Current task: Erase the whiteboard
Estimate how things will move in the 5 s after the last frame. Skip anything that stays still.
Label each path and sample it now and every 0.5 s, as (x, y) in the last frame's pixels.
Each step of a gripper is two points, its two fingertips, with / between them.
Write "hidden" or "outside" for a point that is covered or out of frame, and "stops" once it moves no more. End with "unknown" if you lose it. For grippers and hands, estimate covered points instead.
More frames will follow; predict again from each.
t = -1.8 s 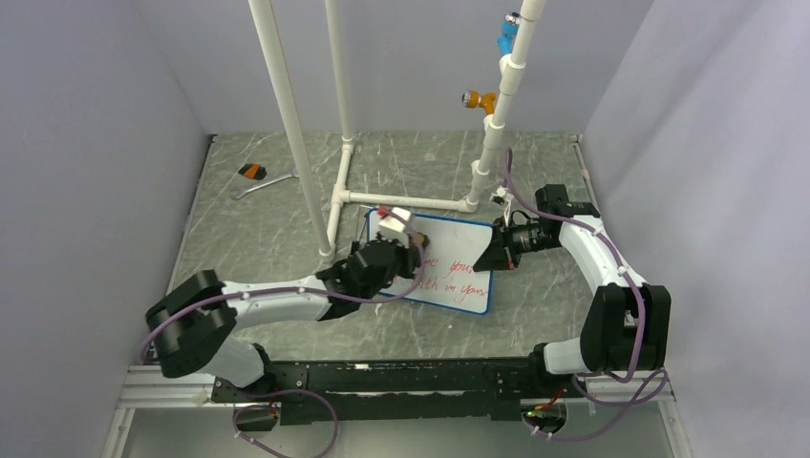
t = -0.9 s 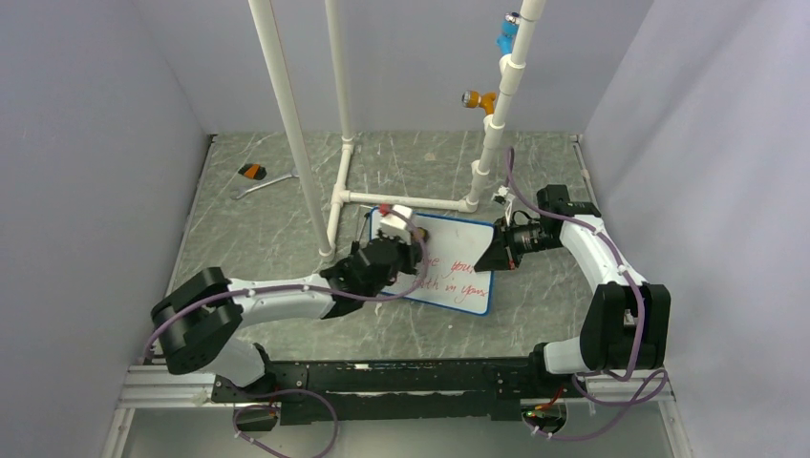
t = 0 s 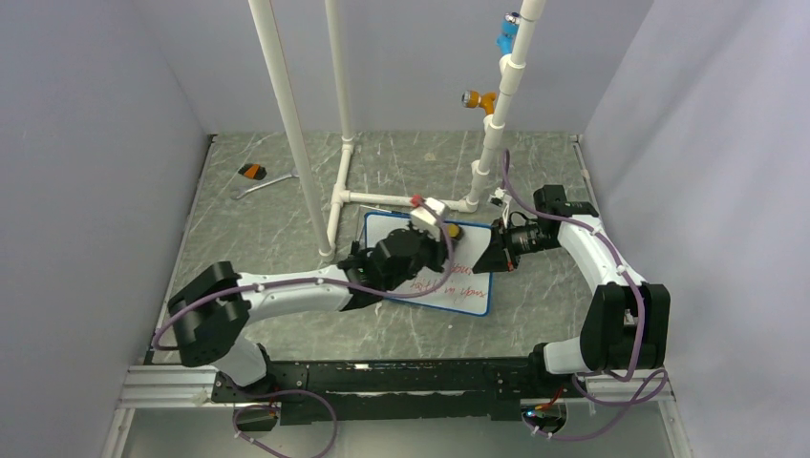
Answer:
yellow and black eraser: (452, 234) (473, 244) (455, 240) (426, 244) (379, 250) (367, 256) (374, 253) (372, 258) stops
robot's left gripper: (454, 240)/(455, 240) (470, 249)/(470, 249) (454, 242)/(455, 242) (451, 250)/(452, 251) (370, 268)/(371, 268) (369, 259)/(369, 259) (375, 255)/(375, 255) (374, 263)/(375, 264) (371, 271)/(372, 271) (375, 254)/(376, 254) (376, 270)/(376, 271)

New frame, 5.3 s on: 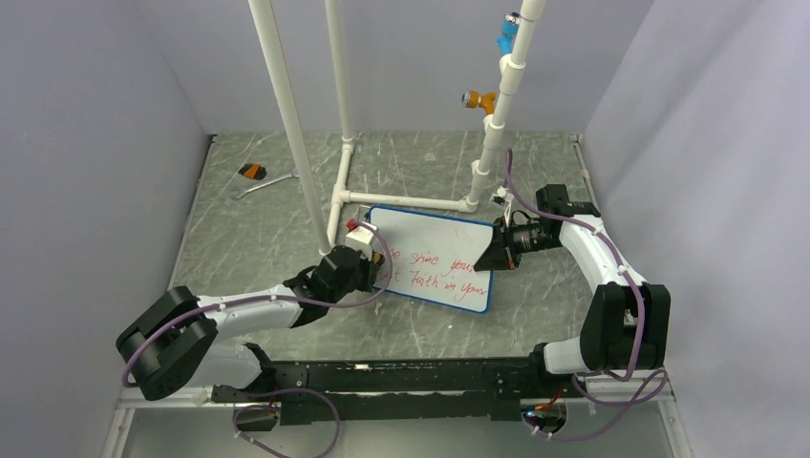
yellow and black eraser: (377, 261) (377, 254) (378, 245) (377, 240) (377, 250) (375, 237) (371, 234) (367, 230) (369, 235) (374, 243) (380, 249)
robot's left gripper: (376, 265)/(376, 265) (380, 254)/(381, 254) (378, 267)/(378, 267) (379, 245)/(379, 245) (382, 259)/(383, 260) (378, 243)/(378, 243) (389, 260)/(389, 260) (369, 235)/(369, 235) (388, 252)/(388, 252) (370, 241)/(370, 241) (388, 262)/(389, 262)

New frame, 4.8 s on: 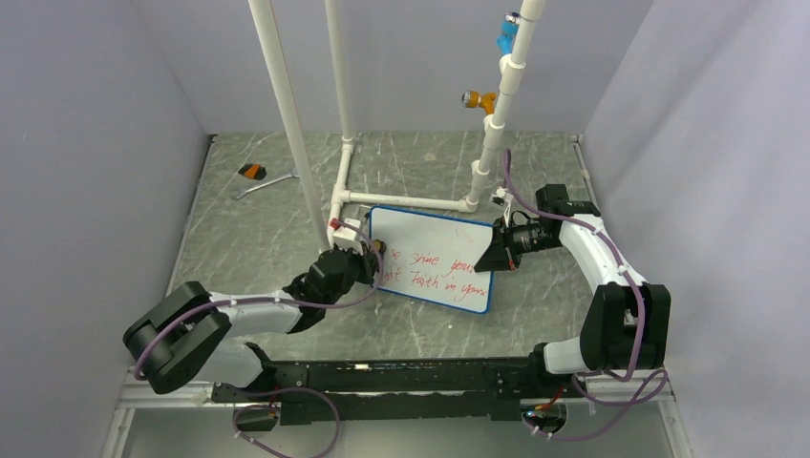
yellow and black eraser: (377, 248) (386, 252) (394, 254) (390, 248) (379, 244) (374, 246) (382, 253) (392, 254) (390, 249) (384, 248) (380, 249)
robot's left gripper: (380, 254)/(381, 254) (386, 256)/(386, 256) (395, 252)/(395, 252) (387, 251)/(388, 251) (397, 259)/(398, 259) (375, 251)/(376, 251) (396, 271)/(396, 271) (392, 255)/(393, 255) (400, 259)/(400, 259) (401, 266)/(402, 266) (382, 251)/(382, 251)

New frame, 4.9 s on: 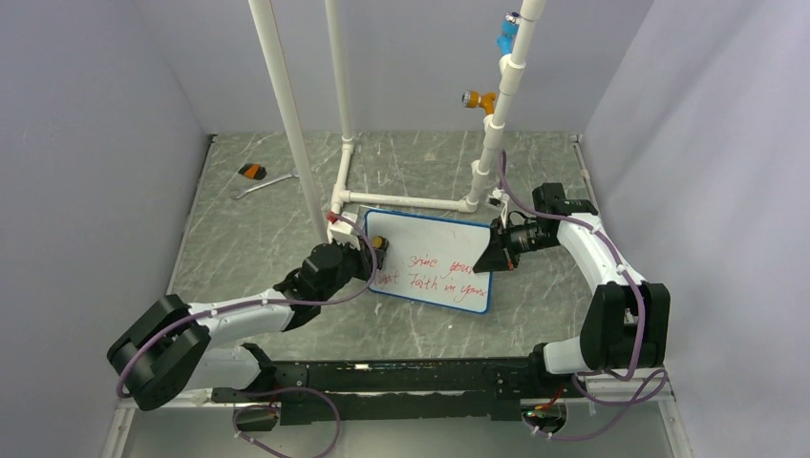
yellow and black eraser: (378, 247) (388, 258) (375, 250) (382, 260) (370, 255) (368, 255) (380, 262) (391, 261) (402, 260) (401, 257) (390, 252)
robot's left gripper: (382, 251)/(382, 251) (395, 269)/(396, 269) (375, 252)/(376, 252) (385, 264)/(385, 264) (367, 258)/(367, 258) (384, 272)/(384, 272) (376, 260)/(377, 260) (376, 265)/(377, 265) (390, 267)/(390, 268) (410, 262)/(410, 262) (398, 262)/(398, 262)

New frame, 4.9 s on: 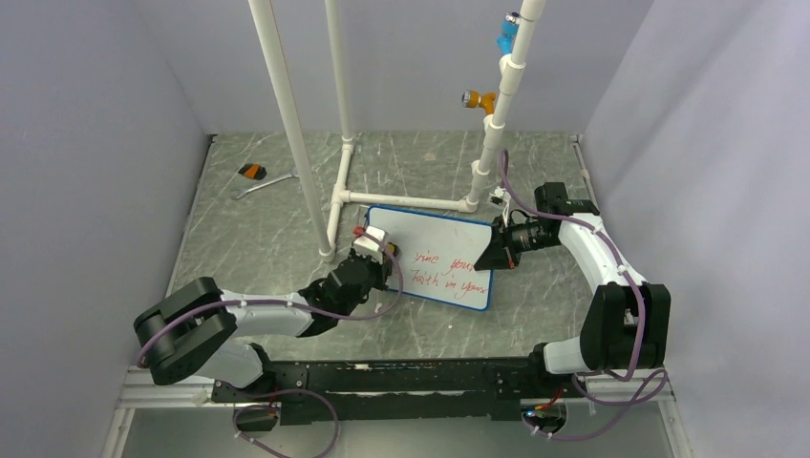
yellow and black eraser: (389, 252) (399, 257) (417, 259) (415, 260) (412, 258) (414, 255) (415, 254) (417, 253) (415, 251) (415, 257) (411, 262)
robot's left gripper: (392, 257)/(392, 257) (398, 262)/(399, 262) (420, 266)/(420, 266) (400, 252)/(401, 252) (424, 276)/(424, 276) (406, 253)/(406, 254) (420, 265)/(421, 265) (410, 251)/(410, 251) (418, 259)/(418, 259) (422, 269)/(423, 269) (402, 265)/(402, 266)

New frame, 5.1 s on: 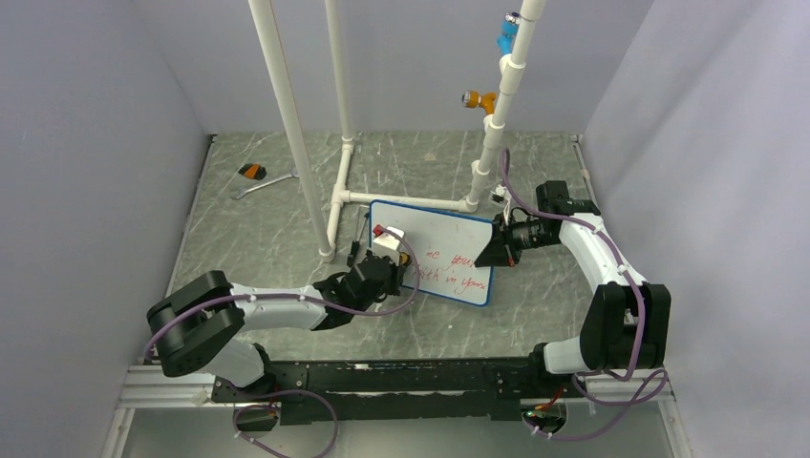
yellow and black eraser: (402, 261) (431, 259) (420, 252) (417, 250) (433, 267) (420, 249) (430, 249) (432, 252) (445, 261) stops
robot's left gripper: (403, 266)/(403, 266) (432, 262)/(432, 262) (424, 258)/(424, 258) (420, 257)/(421, 258) (435, 274)/(435, 274) (419, 255)/(420, 255) (441, 264)/(442, 264) (419, 251)/(420, 251) (454, 271)/(454, 271) (442, 261)/(443, 261) (458, 277)/(459, 277)

